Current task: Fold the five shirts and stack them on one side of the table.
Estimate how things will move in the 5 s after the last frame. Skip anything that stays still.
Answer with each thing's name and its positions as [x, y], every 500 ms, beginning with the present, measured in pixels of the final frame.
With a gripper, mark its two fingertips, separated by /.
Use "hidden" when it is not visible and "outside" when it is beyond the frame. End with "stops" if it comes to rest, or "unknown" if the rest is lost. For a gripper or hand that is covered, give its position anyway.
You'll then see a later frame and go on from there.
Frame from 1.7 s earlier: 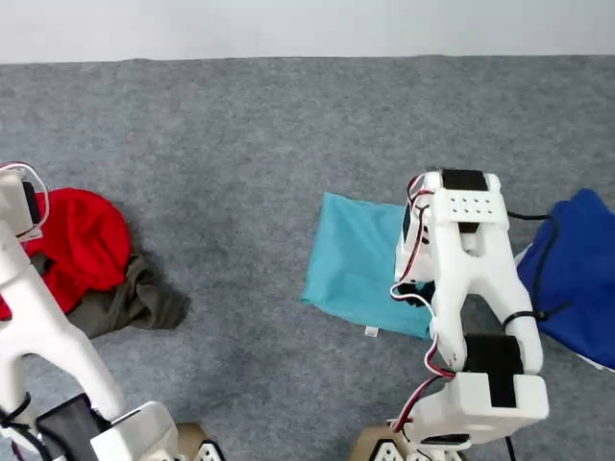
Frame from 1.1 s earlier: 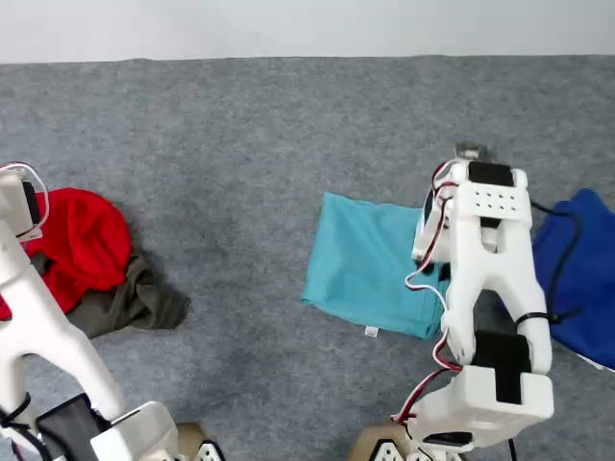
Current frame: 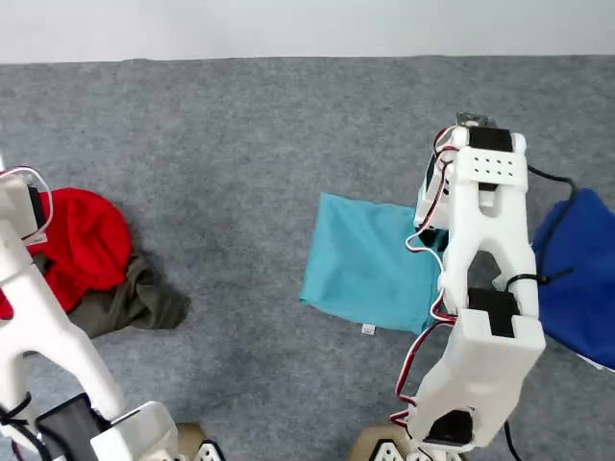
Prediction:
teal folded shirt: [376, 264] [376, 263] [377, 261] [384, 255] [390, 249] [384, 253] [383, 253] [384, 250] [391, 223] [396, 207] [395, 206]
right gripper: [430, 240]/[452, 241] [430, 240]/[448, 241] [430, 240]/[444, 240] [441, 233]/[453, 234] [454, 217]/[470, 220] [441, 216]/[466, 218] [430, 231]/[454, 232] [424, 236]/[445, 235] [430, 203]/[443, 197] [429, 174]/[451, 164] [422, 171]/[451, 167]

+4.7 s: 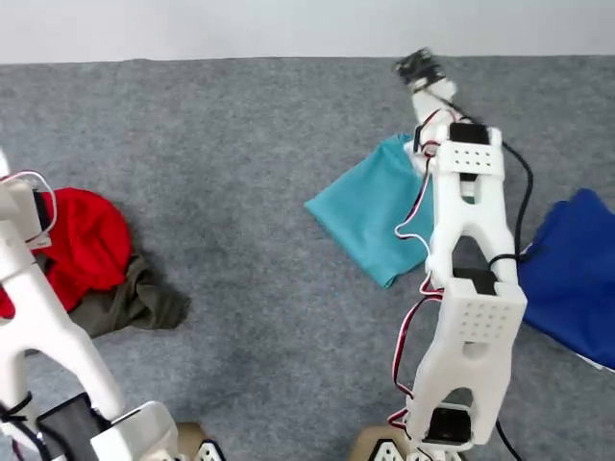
teal folded shirt: [396, 206] [395, 206] [394, 206] [391, 206] [390, 204] [419, 199] [488, 203] [544, 224] [570, 252] [581, 280] [581, 280]
right gripper: [429, 163]/[457, 152] [417, 177]/[446, 177] [406, 191]/[434, 203] [401, 199]/[423, 214] [405, 197]/[416, 204] [430, 186]/[440, 191] [499, 176]/[509, 180] [568, 189]/[578, 194] [596, 204]/[605, 209] outside outside

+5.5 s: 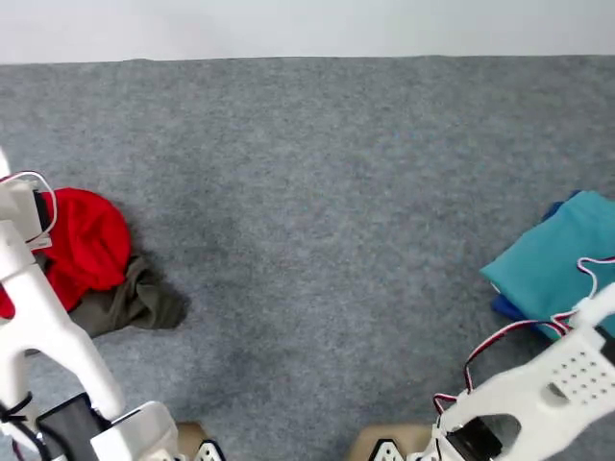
red printed shirt: [56, 250] [56, 250] [56, 250] [56, 250] [56, 250] [56, 250] [56, 250] [72, 230] [114, 181] [156, 160] [196, 180]
left gripper: [23, 237]/[36, 231] [23, 237]/[36, 231] [23, 237]/[36, 231] [17, 234]/[31, 229] [9, 231]/[26, 226] [2, 235]/[18, 231] [0, 242]/[8, 237] [0, 236]/[5, 233] outside outside outside
right gripper: outside outside outside outside outside [567, 243]/[590, 254] [541, 281]/[563, 290] [535, 290]/[557, 299] [537, 295]/[560, 304] [517, 292]/[540, 298] [464, 278]/[488, 276]

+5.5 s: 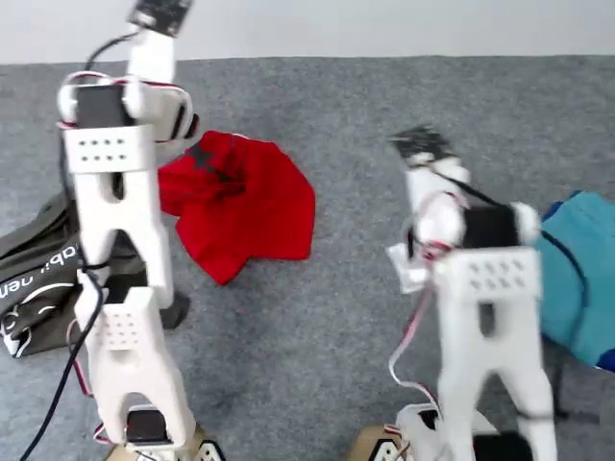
red printed shirt: [236, 200] [236, 200] [236, 200] [236, 200] [234, 199] [231, 197] [258, 181] [356, 181] [379, 190] [329, 193] [279, 196]
left gripper: [159, 121]/[192, 131] [99, 145]/[134, 149] [40, 168]/[76, 168] [40, 168]/[76, 168] [40, 168]/[76, 168] [46, 165]/[82, 164] [82, 152]/[119, 155] [148, 153]/[184, 163] [163, 159]/[198, 171] [136, 161]/[173, 171] [109, 163]/[148, 171]
right gripper: [411, 263]/[436, 255] [348, 257]/[370, 242] [284, 252]/[304, 229] [280, 257]/[300, 233] [280, 239]/[294, 224] [290, 198]/[297, 191] [359, 128]/[367, 122] [486, 81]/[496, 76] [497, 58]/[507, 52] [419, 39]/[428, 33] [341, 21]/[349, 13]

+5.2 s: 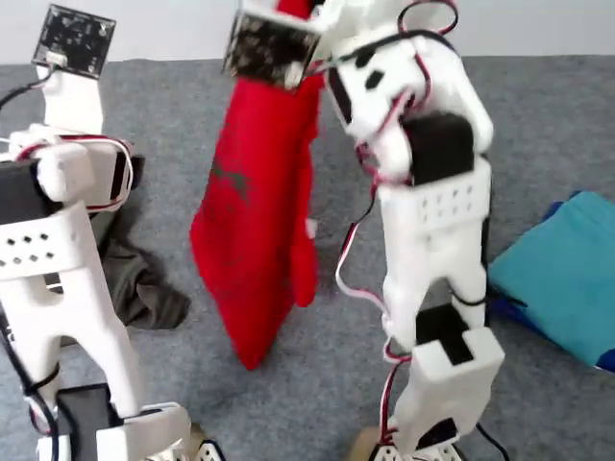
red printed shirt: [259, 197] [299, 217] [307, 219] [315, 213] [328, 202] [360, 182] [356, 184] [312, 226] stops
left gripper: [98, 163]/[137, 171] [167, 194]/[201, 207] [246, 255]/[273, 274] [272, 289]/[291, 305] [277, 296]/[286, 304] [216, 204]/[226, 208] [154, 193]/[162, 199] [192, 237]/[201, 242] [172, 193]/[200, 207] [204, 200]/[232, 217] [231, 243]/[254, 264]
right gripper: [309, 13]/[317, 5] [386, 75]/[391, 66] [405, 90]/[409, 82] [420, 90]/[425, 82] [446, 90]/[452, 82] [508, 82]/[515, 73] [575, 44]/[585, 34] [428, 122]/[434, 114] [421, 125]/[428, 117] stops

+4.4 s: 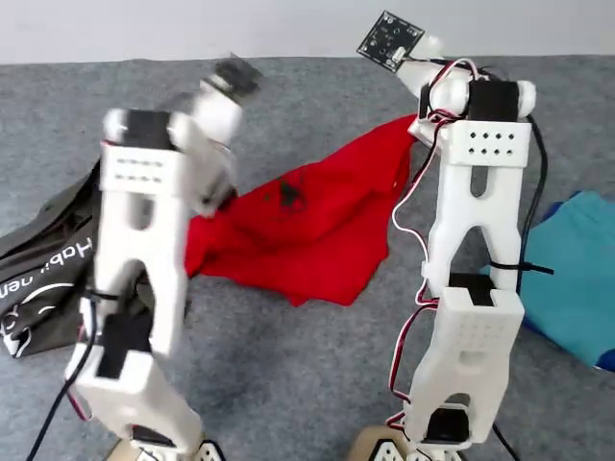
red printed shirt: [307, 226] [307, 226] [307, 226] [307, 226] [307, 226] [307, 226] [307, 215] [322, 158] [322, 147] [356, 261] [354, 264]
left gripper: [198, 188]/[227, 204] [231, 248]/[254, 269] [231, 225]/[255, 245] [243, 232]/[266, 252] [231, 230]/[253, 251] [231, 238]/[254, 258] [240, 209]/[248, 215] [220, 152]/[229, 158] [181, 178]/[189, 185] [208, 244]/[221, 255] [231, 250]/[255, 273]
right gripper: [421, 125]/[428, 117] [421, 125]/[428, 117] [421, 125]/[428, 117] [421, 125]/[428, 117] [422, 125]/[429, 117] [422, 125]/[429, 117] [427, 121]/[433, 113] [483, 101]/[491, 93] [517, 98]/[526, 89] [458, 115]/[465, 108] [439, 128]/[446, 120]

